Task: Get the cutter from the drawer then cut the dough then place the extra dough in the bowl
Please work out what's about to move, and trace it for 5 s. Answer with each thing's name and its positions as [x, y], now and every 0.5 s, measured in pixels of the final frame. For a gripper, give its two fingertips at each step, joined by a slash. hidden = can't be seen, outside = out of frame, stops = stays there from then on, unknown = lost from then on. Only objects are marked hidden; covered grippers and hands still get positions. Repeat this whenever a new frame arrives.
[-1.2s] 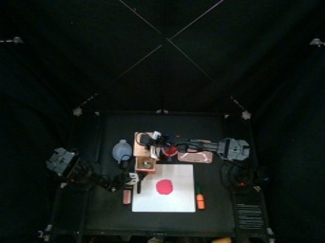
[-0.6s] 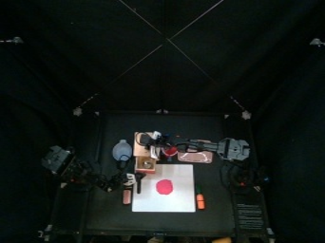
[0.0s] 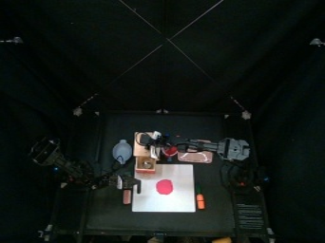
left gripper: [140, 180]/[140, 183] [143, 177]/[142, 183] [135, 168]/[135, 175] [127, 159]/[127, 168] stops
right gripper: [151, 151]/[152, 147] [151, 151]/[152, 147] [148, 158]/[149, 153] [145, 164]/[146, 160] [143, 166]/[144, 161] [143, 167]/[143, 161] [144, 167]/[144, 161] [145, 167]/[146, 161] [146, 167]/[146, 162] [148, 167]/[148, 162] [149, 167]/[149, 162]

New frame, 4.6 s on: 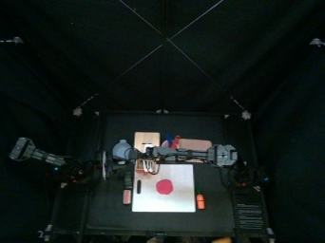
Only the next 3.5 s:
round metal cutter: [148, 164] [149, 164] [151, 164] [153, 164] [169, 168] [181, 174] [183, 177] [185, 179]
left gripper: [127, 158]/[127, 166] [127, 158]/[127, 166] [127, 158]/[128, 166] [127, 157]/[128, 165] [127, 154]/[128, 163] [126, 149]/[128, 157] [125, 142]/[128, 149] [123, 138]/[127, 144]
right gripper: [148, 167]/[148, 162] [149, 167]/[149, 162] [151, 167]/[151, 162] [153, 167]/[153, 162] [169, 170]/[169, 165] [180, 177]/[181, 171] [183, 180]/[183, 175] [184, 182]/[185, 177]

